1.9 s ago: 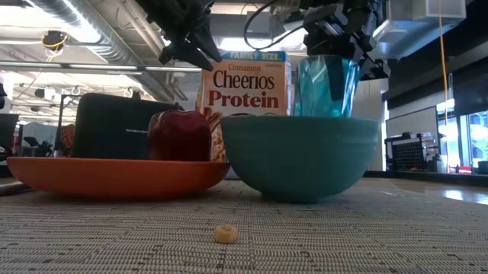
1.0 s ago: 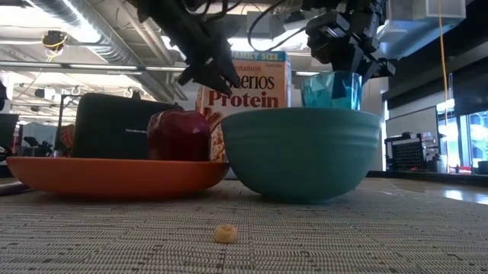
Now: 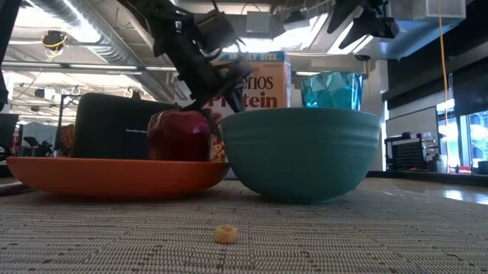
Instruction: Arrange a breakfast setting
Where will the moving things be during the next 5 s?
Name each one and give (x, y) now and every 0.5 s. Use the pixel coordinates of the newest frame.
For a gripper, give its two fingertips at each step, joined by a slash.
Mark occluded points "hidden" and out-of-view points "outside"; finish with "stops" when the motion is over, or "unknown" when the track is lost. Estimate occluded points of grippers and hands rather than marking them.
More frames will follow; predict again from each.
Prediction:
light blue cup: (252, 161) (252, 161) (252, 161) (250, 160) (247, 158) (247, 123) (257, 37) (291, 7) hidden hidden hidden
robot's left gripper: (226, 138)/(247, 124) (222, 144)/(243, 135) (226, 149)/(243, 142) (233, 158)/(246, 153) (243, 155)/(244, 154) (232, 120)/(232, 120) (232, 54)/(232, 54) (260, 13)/(259, 14) outside outside outside
robot's right gripper: (327, 35)/(338, 48) (327, 36)/(337, 49) (327, 36)/(338, 49) (327, 36)/(337, 49) (328, 36)/(338, 49) (326, 14)/(334, 31) outside outside outside outside outside

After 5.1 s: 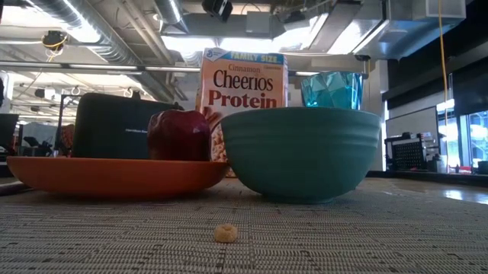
light blue cup: hidden hidden (327, 25) (348, 107) (358, 151) stops
robot's left gripper: outside outside outside (221, 39)/(224, 33) (207, 65)/(211, 54) (208, 68)/(217, 58) outside outside (135, 24)/(135, 24) (125, 60)/(125, 60) (119, 74)/(119, 74)
robot's right gripper: outside outside outside (333, 90)/(333, 90) (352, 133)/(352, 133) (350, 127)/(353, 130) (331, 3)/(329, 17) outside outside (402, 32)/(402, 32) (397, 51)/(397, 51)

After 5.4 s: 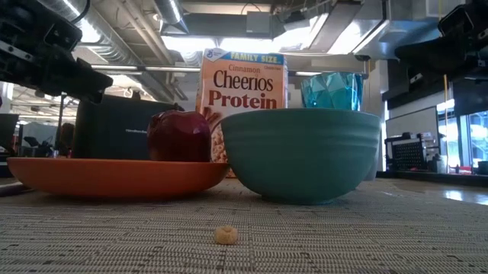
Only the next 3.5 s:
robot's left gripper: (111, 83)/(111, 83) (111, 63)/(111, 63) (89, 32)/(89, 32) (108, 46)/(108, 46) stops
robot's right gripper: (397, 51)/(397, 51) (407, 45)/(407, 45) stops

